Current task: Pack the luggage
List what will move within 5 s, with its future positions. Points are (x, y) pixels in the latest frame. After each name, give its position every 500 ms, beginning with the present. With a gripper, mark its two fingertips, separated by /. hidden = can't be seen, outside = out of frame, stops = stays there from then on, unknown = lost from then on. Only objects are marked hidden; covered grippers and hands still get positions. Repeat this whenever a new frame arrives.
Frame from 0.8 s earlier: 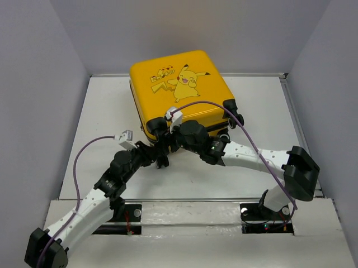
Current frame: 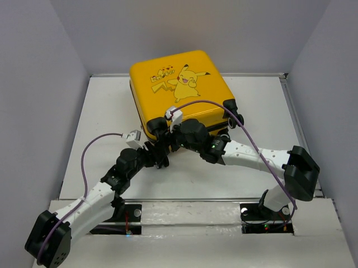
yellow Pikachu suitcase: (182, 102) (182, 102) (178, 102) (175, 103) (174, 104) (174, 104) (175, 104) (176, 104) (176, 104) (179, 103) (186, 102)
robot's left gripper: (158, 152)/(165, 151) (162, 146)/(166, 145) (158, 144)/(158, 144) (149, 149)/(149, 149) (152, 148)/(152, 148) (152, 148)/(152, 148) (154, 148)/(154, 148) (156, 149)/(156, 149) (157, 149)/(157, 149) stops
robot's right gripper: (155, 142)/(165, 134) (155, 142)/(164, 134) (172, 140)/(173, 140) (182, 145)/(192, 139) (146, 151)/(158, 141) (140, 144)/(150, 136) (146, 145)/(157, 137) (168, 137)/(176, 132) (149, 146)/(160, 137) (147, 142)/(155, 137) (176, 143)/(184, 137)

